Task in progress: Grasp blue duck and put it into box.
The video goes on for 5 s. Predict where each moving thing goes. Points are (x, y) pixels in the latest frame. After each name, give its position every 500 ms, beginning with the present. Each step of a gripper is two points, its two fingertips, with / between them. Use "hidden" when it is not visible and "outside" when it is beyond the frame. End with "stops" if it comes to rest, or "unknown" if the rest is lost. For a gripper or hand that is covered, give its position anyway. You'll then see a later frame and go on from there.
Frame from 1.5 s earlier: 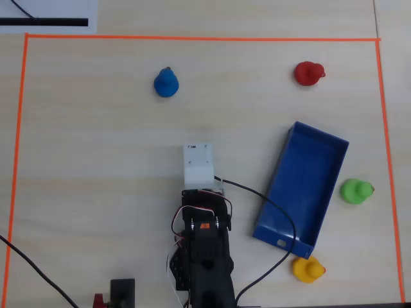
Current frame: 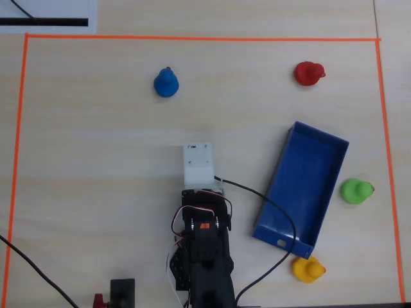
gripper: (201, 192)/(194, 192) (201, 192)/(194, 192) (200, 187)/(200, 187) (187, 89)/(168, 94) (185, 72)/(164, 76) (174, 72)/(153, 77) (176, 69)/(169, 70) (270, 66)/(266, 63) (344, 165)/(341, 162) (321, 182)/(318, 179) (331, 171)/(309, 151)

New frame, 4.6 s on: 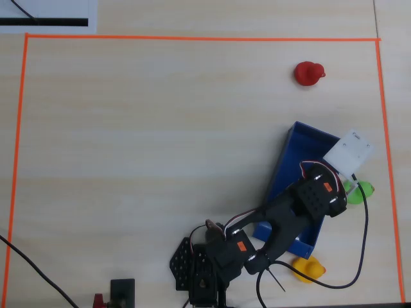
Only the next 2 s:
gripper: (322, 183)/(317, 179) (322, 146)/(307, 132) (202, 180)/(202, 180) (202, 188)/(202, 188) (202, 192)/(200, 192)

